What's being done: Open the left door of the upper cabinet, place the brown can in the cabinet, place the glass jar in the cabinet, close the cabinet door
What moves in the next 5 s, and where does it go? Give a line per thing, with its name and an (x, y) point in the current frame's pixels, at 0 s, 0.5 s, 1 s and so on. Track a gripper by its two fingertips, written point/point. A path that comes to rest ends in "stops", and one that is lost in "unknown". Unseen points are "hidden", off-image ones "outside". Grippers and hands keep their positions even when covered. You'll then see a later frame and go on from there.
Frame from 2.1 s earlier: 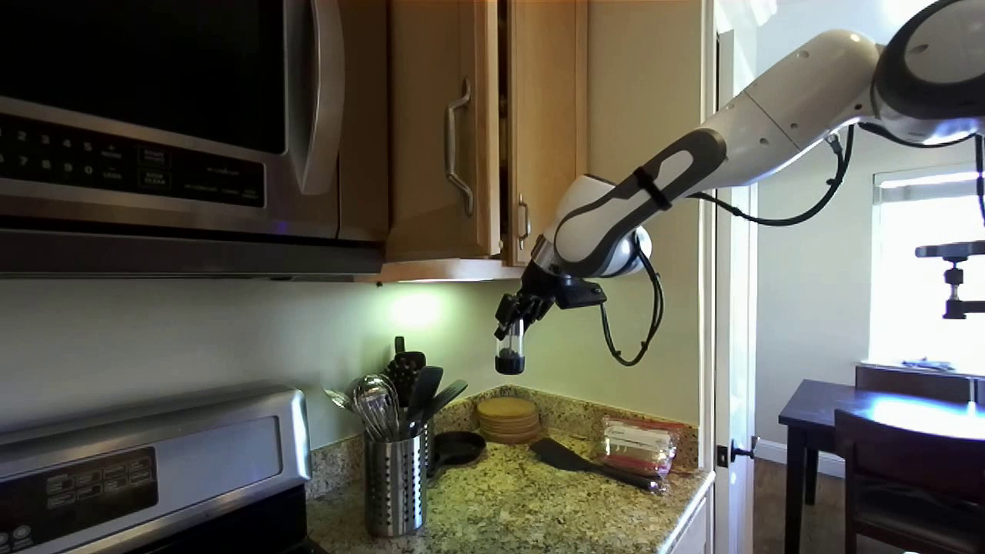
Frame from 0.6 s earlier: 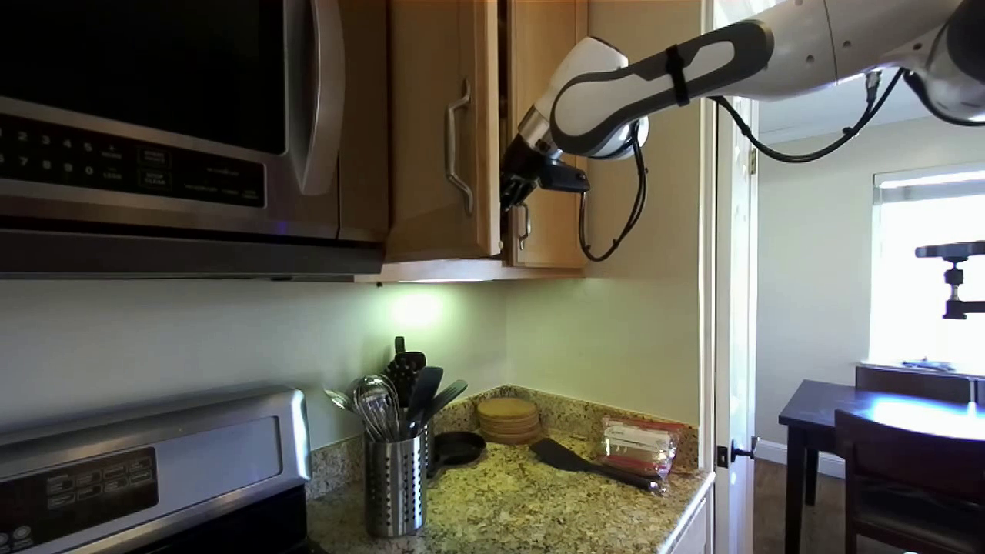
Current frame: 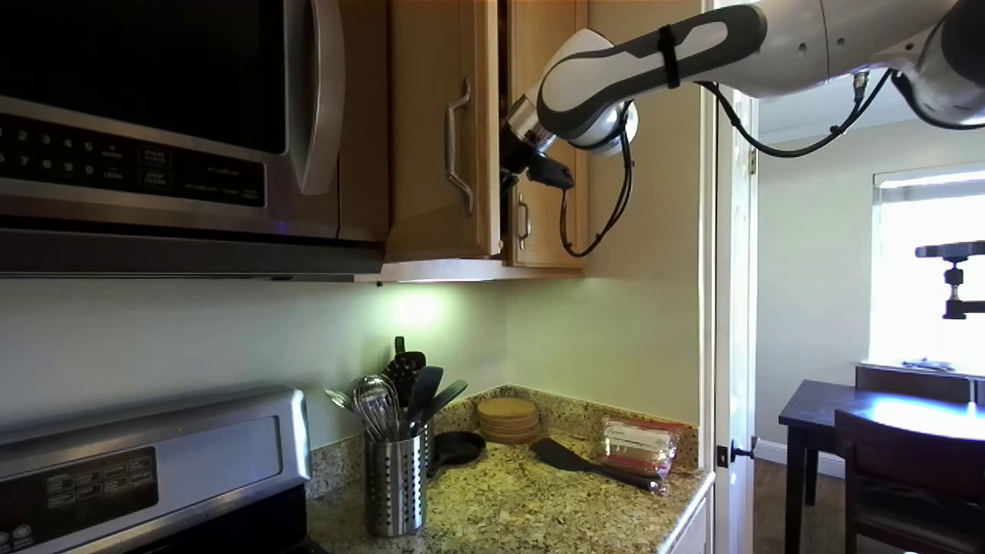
gripper: (472, 212)/(455, 210) (451, 220)/(434, 218) (438, 224)/(421, 224) (439, 227)/(421, 226) (450, 234)/(425, 234) (457, 236)/(431, 237) (464, 248)/(436, 250) (479, 222)/(449, 224) (513, 243)/(482, 246) (551, 333)/(521, 342) (580, 375)/(551, 389)

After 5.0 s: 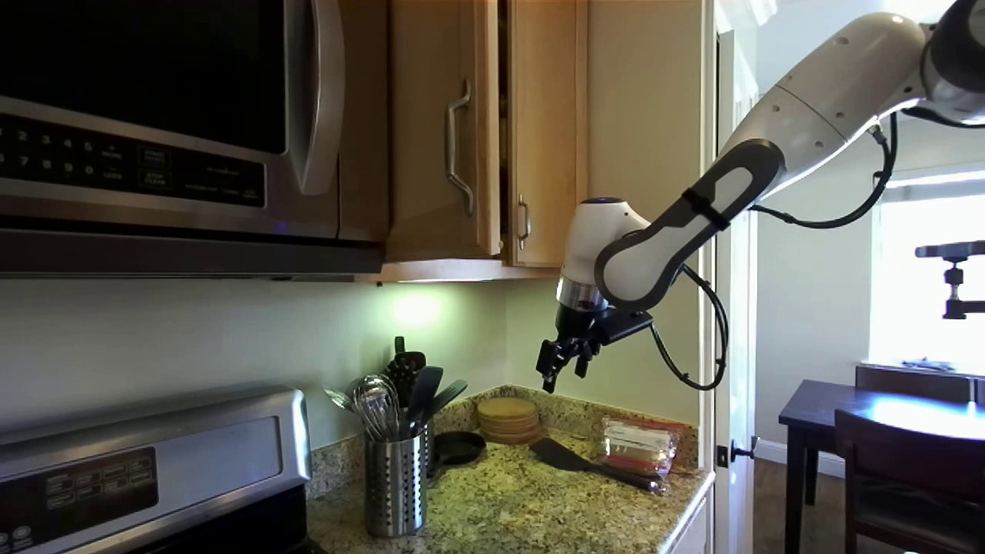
gripper: (580, 375)/(551, 389) (579, 376)/(550, 390) (595, 376)/(570, 390) (613, 357)/(595, 370) (602, 324)/(590, 334) (575, 288)/(568, 294) (556, 265)/(551, 270) (540, 259)/(531, 260) (539, 261)/(529, 263) (551, 224)/(549, 220) (551, 125)/(556, 91)

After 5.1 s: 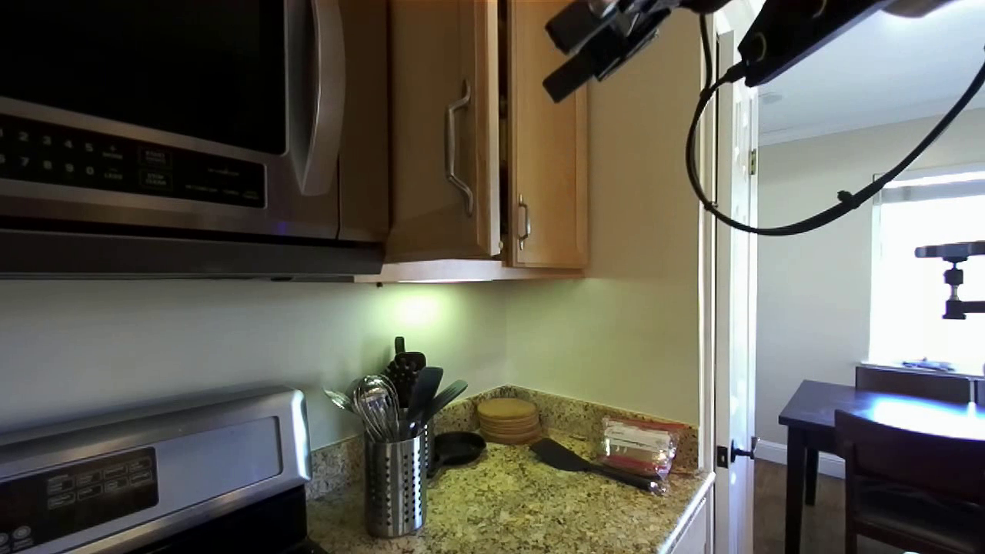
wooden cabinet door: (445, 126) (445, 126) (445, 126) (445, 126) (449, 126) (475, 126) (489, 128) stops
gripper: (549, 89)/(554, 39) (526, 14)/outside outside (400, 23)/(398, 21) (410, 94)/(406, 93) (465, 158)/(462, 159) (552, 253)/(550, 255) (565, 283)/(563, 285) (563, 300)/(562, 302) (606, 360)/(604, 362) (584, 324)/(582, 325)

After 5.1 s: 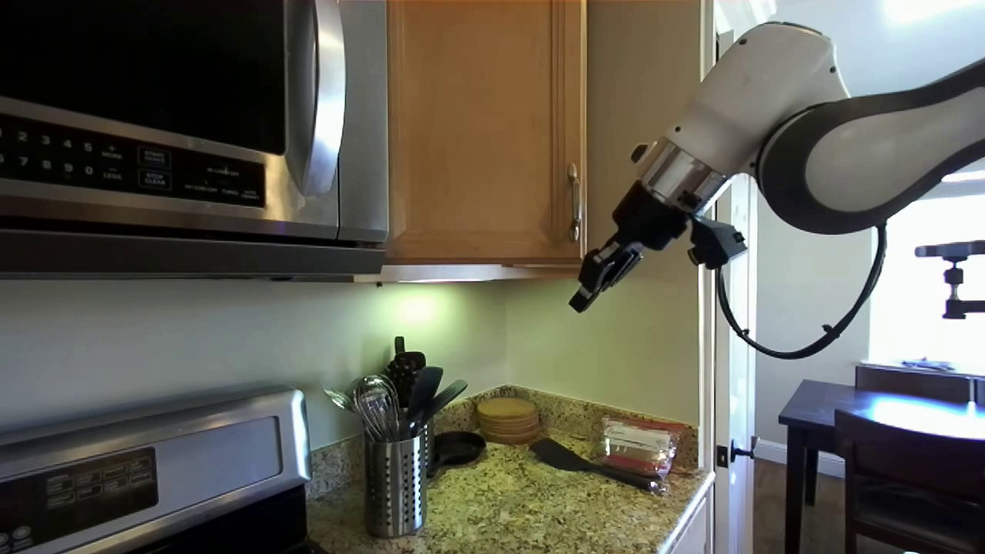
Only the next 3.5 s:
wooden cabinet door: (486, 128) (485, 128) (484, 128) (481, 128) (474, 129) (470, 129) stops
gripper: (579, 305)/(576, 306) (567, 246)/(564, 246) (563, 238)/(560, 239) (546, 237)/(543, 238) (518, 239)/(515, 240) (524, 319)/(521, 320) (589, 400)/(584, 405) (635, 419)/(622, 434)

